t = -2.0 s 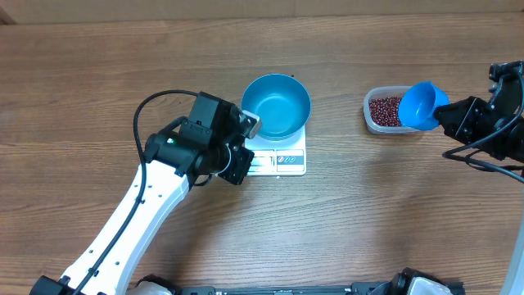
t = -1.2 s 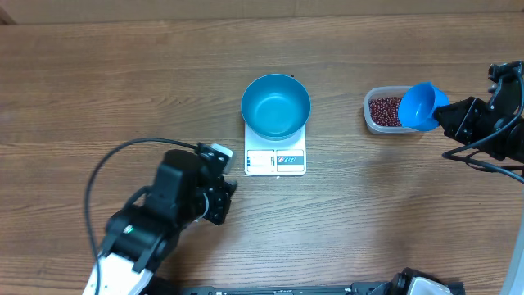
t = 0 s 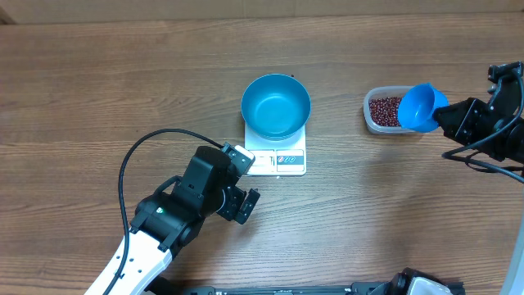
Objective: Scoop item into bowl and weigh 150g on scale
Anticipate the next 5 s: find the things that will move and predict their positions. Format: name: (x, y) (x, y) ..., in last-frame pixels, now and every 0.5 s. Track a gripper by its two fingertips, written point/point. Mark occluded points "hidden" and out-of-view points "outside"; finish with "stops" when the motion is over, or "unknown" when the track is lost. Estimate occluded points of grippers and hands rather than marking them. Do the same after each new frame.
blue plastic scoop: (422, 108) (421, 109) (419, 109) (418, 110) (440, 84) (442, 88) (427, 97) (419, 106) (414, 108) (409, 108) (404, 107)
robot's right gripper: (436, 115)/(436, 115) (436, 115)/(436, 115) (436, 115)/(436, 115) (434, 113)/(434, 113) (449, 88)/(449, 88) (447, 92)/(447, 92) (427, 98)/(427, 98) (416, 105)/(416, 105) (411, 108)/(411, 108) (399, 114)/(399, 114) (389, 121)/(389, 121)

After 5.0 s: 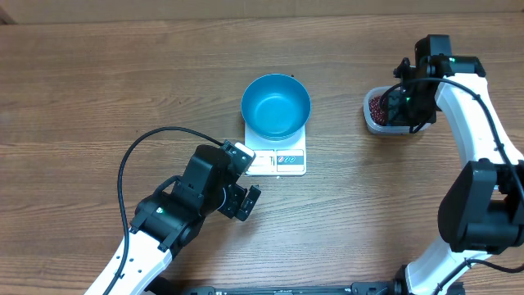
blue plastic scoop: (404, 107) (400, 107) (402, 104) (406, 104) (402, 98) (371, 98) (333, 99) (295, 100) (282, 98) (278, 97) hidden
robot's right gripper: (389, 121)/(389, 121) (386, 118)/(386, 118) (409, 111)/(409, 111) (417, 113)/(417, 113) (415, 111)/(415, 111) (401, 111)/(401, 111) (346, 103)/(346, 103) (304, 107)/(304, 107) (288, 111)/(288, 111) (286, 106)/(286, 106) (284, 103)/(284, 103)

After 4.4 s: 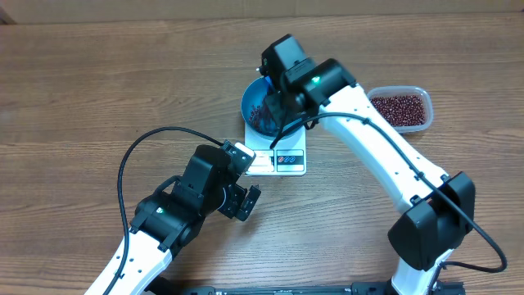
blue plastic scoop: (278, 97) hidden hidden (413, 56) (415, 75) hidden hidden hidden hidden (398, 108) (396, 108)
robot's right gripper: (285, 107)/(285, 107) (284, 103)/(284, 103) (284, 104)/(284, 104) (380, 72)/(380, 72) (419, 90)/(419, 90) (418, 110)/(418, 110) (414, 116)/(414, 116) (400, 123)/(400, 123) (385, 129)/(385, 129) (379, 125)/(379, 125) (388, 120)/(389, 120)

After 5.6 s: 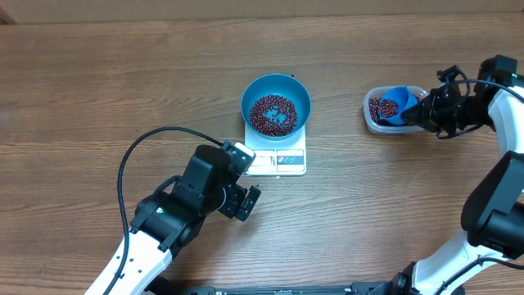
blue plastic scoop: (398, 106) (402, 103) (368, 100) (333, 97) (299, 94) (293, 85) (289, 76) (303, 68) (337, 60) (370, 55) (401, 62)
robot's right gripper: (403, 117)/(403, 117) (410, 115)/(410, 115) (393, 111)/(393, 111) (337, 100)/(337, 100) (306, 108)/(306, 108) (294, 102)/(294, 102) (294, 100)/(294, 100) (294, 99)/(294, 99) (318, 82)/(318, 82) (383, 76)/(383, 76) (424, 83)/(424, 83)

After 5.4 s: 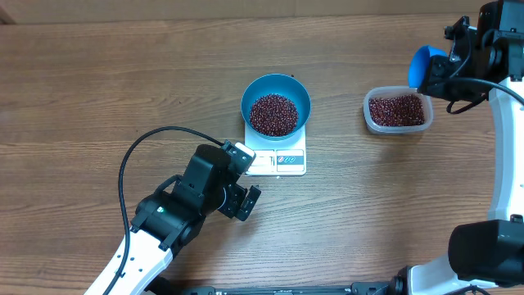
blue plastic scoop: (427, 68) (425, 73) (423, 80) (421, 90) (418, 100) (415, 105) (410, 107) (415, 102) (418, 101) (414, 105) (411, 108)
robot's right gripper: (425, 86)/(425, 86) (423, 90)/(423, 90) (422, 95)/(422, 95) (420, 111)/(420, 111) (416, 119)/(416, 119) (408, 132)/(408, 132) (400, 133)/(400, 133) (412, 114)/(412, 114) (420, 110)/(420, 110) (409, 125)/(409, 125) (409, 118)/(409, 118)

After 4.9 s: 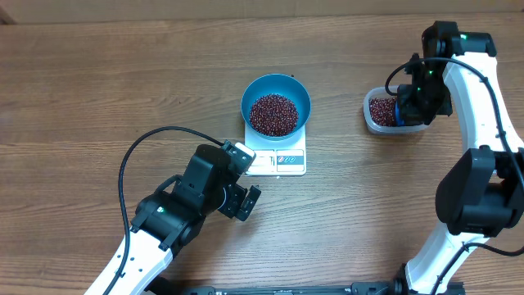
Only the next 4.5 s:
blue plastic scoop: (411, 108) (412, 108) (409, 108) (401, 108) (391, 107) (388, 105) (393, 102) (397, 99) (395, 93) (355, 81)
robot's right gripper: (408, 121)/(408, 121) (412, 119)/(412, 119) (407, 127)/(407, 127) (392, 127)/(392, 127) (383, 138)/(383, 138) (378, 135)/(378, 135) (393, 126)/(393, 126) (402, 120)/(402, 120) (405, 111)/(405, 111) (357, 108)/(357, 108)

